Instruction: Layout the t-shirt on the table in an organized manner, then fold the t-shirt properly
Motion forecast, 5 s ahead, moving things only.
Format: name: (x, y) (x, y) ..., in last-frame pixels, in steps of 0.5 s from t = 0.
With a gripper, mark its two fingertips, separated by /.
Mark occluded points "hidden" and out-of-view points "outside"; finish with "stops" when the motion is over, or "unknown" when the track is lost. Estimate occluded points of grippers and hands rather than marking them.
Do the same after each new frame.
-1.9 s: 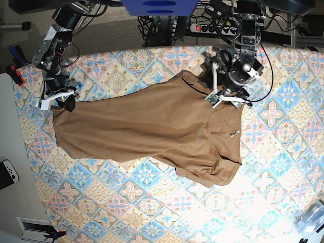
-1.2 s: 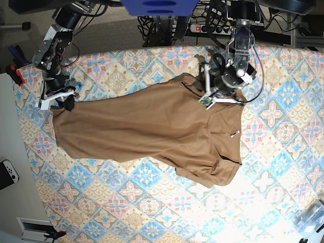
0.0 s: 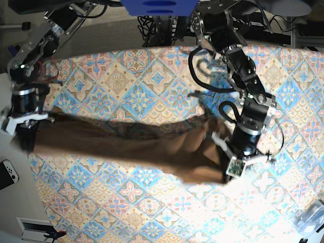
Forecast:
brown t-shirt: (138, 147) (104, 154) (129, 138) (137, 132) (144, 128) (147, 135) (148, 138) (145, 139) stops
robot's left gripper: (226, 181)/(225, 180) (230, 202)/(229, 201) (287, 206)/(286, 206) (241, 187)/(240, 187) (235, 181)/(234, 181) (239, 188)/(229, 187) (239, 176)/(230, 175) (219, 160)/(210, 154) (217, 149)/(208, 142) (213, 138)/(205, 131) (212, 130)/(204, 123)
robot's right gripper: (32, 143)/(31, 143) outside outside (13, 182)/(13, 182) (73, 197)/(73, 197) (80, 203)/(73, 200) (89, 192)/(80, 192) (68, 154)/(61, 151) (50, 157)/(43, 154) (34, 157)/(26, 154) (37, 121)/(32, 116)

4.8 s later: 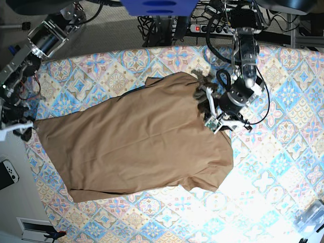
brown t-shirt: (143, 139) (143, 139) (143, 139) (143, 139) (143, 139) (142, 140) (139, 142) (130, 149) (128, 152) stops
robot's left gripper: (213, 131)/(205, 124) (213, 130)/(205, 123) (213, 126)/(205, 119) (204, 114)/(195, 107) (209, 89)/(196, 78) (205, 103)/(192, 94) (192, 107)/(192, 106) (185, 157)/(185, 156) (179, 166)/(167, 159) (195, 137)/(184, 129) (185, 144)/(174, 135)
robot's right gripper: (32, 133)/(26, 128) (52, 109)/(47, 104) (57, 124)/(54, 118) (64, 127)/(59, 121) (62, 124)/(58, 119) (58, 118)/(53, 113) (58, 118)/(53, 113) (58, 118)/(53, 113) (58, 117)/(54, 113) (63, 120)/(57, 116) (63, 120)/(57, 116)

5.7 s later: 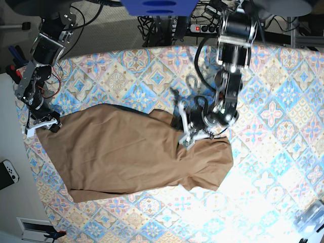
brown t-shirt: (128, 152) (133, 142) (138, 129) (143, 116) (144, 114) (148, 108) (148, 108) (147, 109) (149, 107) stops
robot's left gripper: (173, 129)/(173, 129) (186, 104)/(186, 104) (187, 65)/(187, 65) (198, 53)/(198, 53) (202, 65)/(202, 64) (203, 45)/(203, 45) (190, 55)/(190, 55) (209, 73)/(205, 69) (229, 74)/(220, 67) (222, 63)/(214, 59) (211, 65)/(211, 65)
robot's right gripper: (63, 120)/(57, 116) (63, 120)/(57, 116) (61, 110)/(58, 108) (49, 91)/(49, 91) (49, 90)/(49, 90) (50, 90)/(50, 90) (58, 91)/(57, 91) (58, 93)/(57, 92) (60, 88)/(60, 88) (62, 89)/(61, 89) (64, 90)/(63, 90)

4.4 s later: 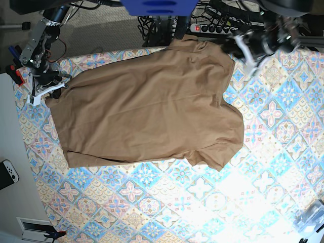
brown t-shirt: (149, 107) (149, 107) (151, 106) (157, 115) (162, 120) (167, 119) (172, 119) (177, 117) (180, 117) stops
robot's left gripper: (232, 61)/(223, 57) (214, 67)/(210, 65) (230, 65)/(230, 65) (247, 87)/(247, 87) (258, 93)/(257, 92) (264, 97)/(263, 97) (269, 85)/(269, 85) (276, 86)/(266, 81) (266, 102)/(255, 98) (284, 122)/(272, 123) (285, 120)/(274, 120)
robot's right gripper: (60, 88)/(60, 88) (64, 90)/(63, 90) (64, 90)/(63, 90) (65, 91)/(64, 91) (61, 101)/(61, 101) (62, 107)/(62, 107) (70, 101)/(69, 101) (71, 96)/(59, 93) (67, 112)/(52, 109) (67, 111)/(53, 108) (86, 138)/(72, 137)

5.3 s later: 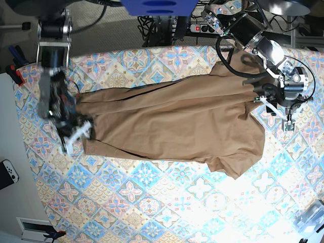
brown t-shirt: (181, 117) (173, 122) (164, 127) (157, 131) stops
robot's left gripper: (286, 117)/(275, 117) (286, 116)/(275, 116) (283, 98)/(271, 97) (277, 91)/(266, 91) (276, 91)/(265, 91) (271, 99)/(260, 98) (272, 102)/(261, 100) stops
robot's right gripper: (92, 131)/(79, 130) (98, 135)/(87, 135) (88, 149)/(88, 149) (63, 160)/(63, 160) (72, 166)/(56, 164) (70, 170)/(53, 167) (46, 135)/(31, 130) (49, 117)/(36, 112) (52, 111)/(39, 105) (56, 111)/(55, 110) (65, 104)/(64, 104)

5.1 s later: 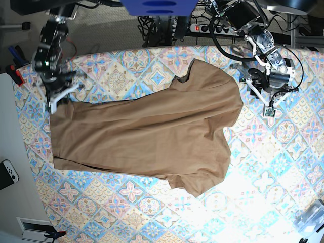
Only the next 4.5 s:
brown t-shirt: (156, 131) (151, 128) (151, 128) (151, 128) (151, 128) (152, 126) (155, 122) (157, 118) (156, 120) (154, 120)
robot's left gripper: (270, 102)/(259, 100) (259, 96)/(250, 93) (234, 79)/(226, 75) (226, 75)/(222, 75) (232, 65)/(225, 65) (223, 70)/(216, 69) (213, 81)/(206, 80) (219, 67)/(218, 67) (243, 81)/(243, 81) (242, 86)/(241, 86)
robot's right gripper: (65, 96)/(64, 96) (56, 82)/(55, 82) (63, 78)/(62, 78) (69, 80)/(68, 80) (71, 81)/(70, 80) (69, 81)/(68, 81) (69, 81)/(68, 81) (69, 81)/(68, 81) (73, 78)/(71, 78) (74, 68)/(73, 68)

